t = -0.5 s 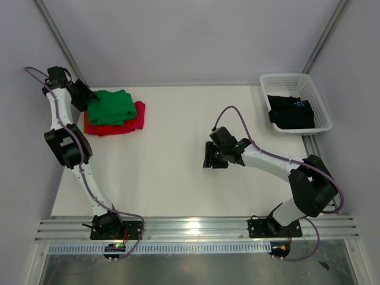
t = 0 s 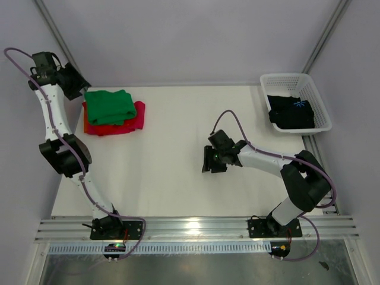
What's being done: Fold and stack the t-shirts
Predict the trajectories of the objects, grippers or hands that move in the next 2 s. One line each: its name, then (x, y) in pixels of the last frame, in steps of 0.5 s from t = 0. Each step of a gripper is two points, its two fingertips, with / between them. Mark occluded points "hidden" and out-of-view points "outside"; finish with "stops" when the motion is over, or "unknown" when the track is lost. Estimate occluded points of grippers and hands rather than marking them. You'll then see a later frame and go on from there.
robot's left gripper: (83, 93)/(91, 85) (102, 106)/(109, 99) (104, 114)/(112, 108) (100, 113)/(108, 107) (92, 92)/(101, 85)

